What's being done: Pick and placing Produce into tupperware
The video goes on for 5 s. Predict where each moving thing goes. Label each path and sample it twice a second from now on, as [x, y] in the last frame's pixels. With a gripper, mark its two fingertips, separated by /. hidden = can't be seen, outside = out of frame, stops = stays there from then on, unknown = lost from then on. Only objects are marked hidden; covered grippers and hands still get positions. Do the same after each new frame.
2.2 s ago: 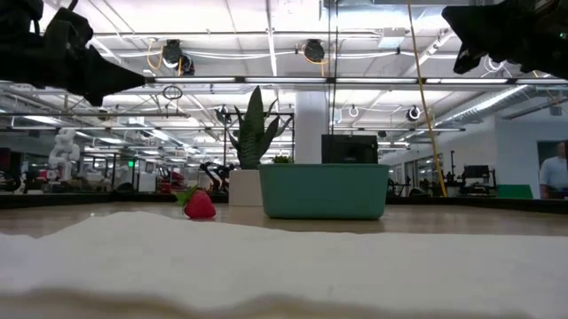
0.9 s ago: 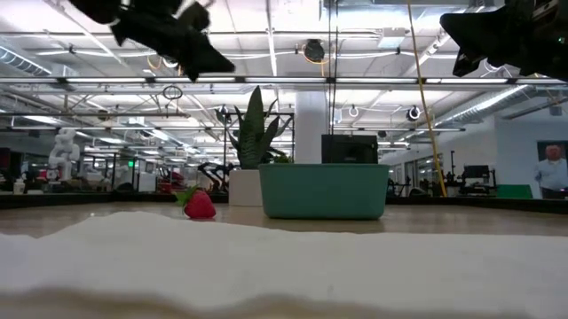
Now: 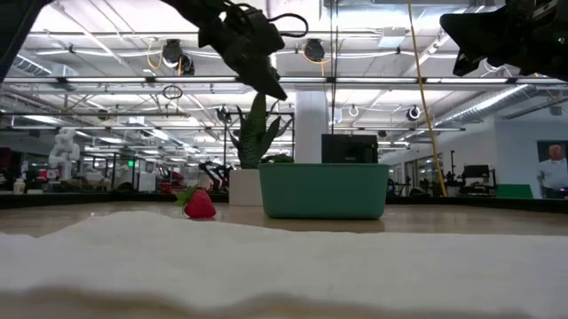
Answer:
robot's left gripper: [287, 99]/[286, 99] [297, 119]/[297, 119] [295, 126]/[295, 126] [300, 132]/[293, 134] [309, 145]/[279, 157] [300, 157]/[275, 169] [302, 158]/[274, 169] [307, 155]/[276, 168] [302, 158]/[280, 169] [306, 157]/[295, 162] [330, 95]/[331, 92]
robot's right gripper: [440, 24]/[440, 24] [440, 23]/[440, 23] [440, 24]/[440, 24] [439, 27]/[439, 27] [435, 34]/[435, 34] [431, 41]/[431, 41] [427, 47]/[427, 47] stops

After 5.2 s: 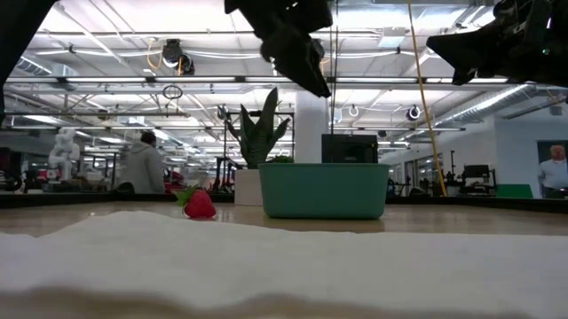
robot's left gripper: [330, 95]/[322, 97] [334, 97]/[305, 114] [310, 147]/[273, 164] [328, 137]/[298, 161] [306, 157]/[269, 174] [304, 161]/[263, 177] [301, 163]/[262, 178] [302, 174]/[263, 191] [303, 185]/[263, 202] [309, 186]/[269, 204] [309, 198]/[269, 215]

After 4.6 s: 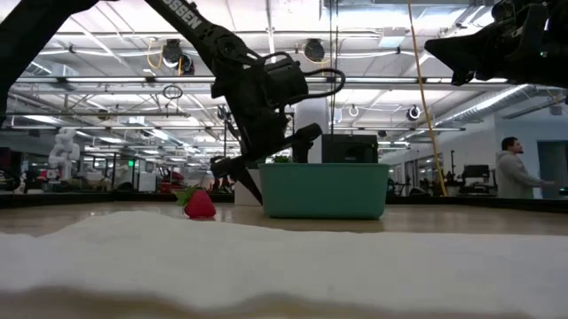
robot's left gripper: [309, 194]/[268, 212] [307, 199]/[269, 215] [295, 205]/[271, 215] [290, 207]/[275, 213] [302, 201]/[268, 215] [300, 198]/[262, 213] [300, 197]/[265, 211] [299, 197]/[265, 210] [292, 200]/[273, 208] [289, 200]/[274, 207] [302, 170]/[290, 176]

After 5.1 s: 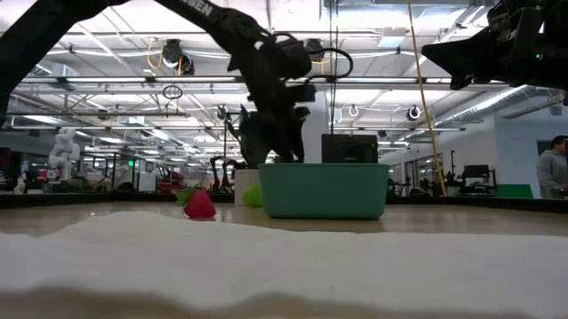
green lime: [254, 196] [254, 196] [254, 196] [254, 196] [254, 196] [254, 196] [257, 196] [262, 196] [268, 192] hidden [300, 153]
robot's left gripper: [303, 158]/[292, 164] [287, 158]/[255, 159] [288, 166]/[253, 172] [278, 182]/[244, 190] [273, 192]/[239, 201] [277, 194]/[244, 204] [269, 197]/[249, 203] [274, 196]/[253, 202] [281, 190]/[260, 198] [295, 177]/[275, 186] [313, 153]/[291, 161]

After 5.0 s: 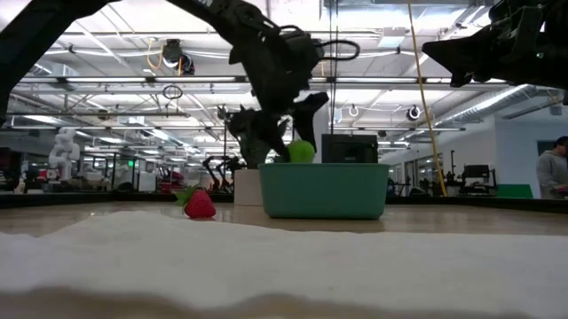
green lime: [300, 153] [320, 107] [330, 83] [340, 69] [344, 76] [346, 87] [340, 108] [334, 129] [332, 133] [331, 125] [341, 141]
robot's left gripper: [313, 153]/[291, 161] [335, 106]/[317, 106] [341, 92]/[329, 77] [346, 81]/[339, 58] [345, 89]/[342, 67] [352, 94]/[355, 73] [350, 128]/[353, 106] [338, 154]/[343, 134] [337, 149]/[342, 125] [332, 139]/[337, 119] [344, 157]/[349, 138]

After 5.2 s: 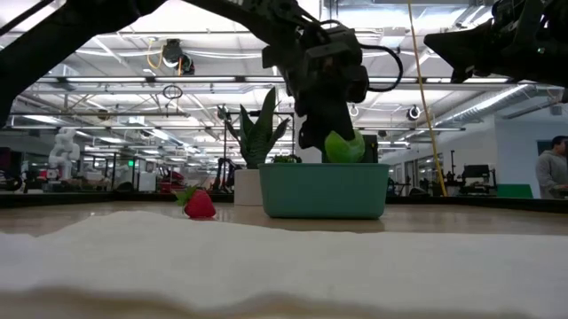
green lime: [344, 147] [348, 155] [347, 165] [348, 170] [350, 171] hidden hidden hidden hidden hidden hidden
robot's left gripper: [344, 160]/[349, 142] [348, 169]/[353, 155] [348, 171]/[351, 162] [344, 186]/[348, 178] [349, 183]/[354, 171] [349, 185]/[353, 177] [352, 194]/[357, 190] [354, 194]/[355, 193] [352, 196]/[353, 195] stops

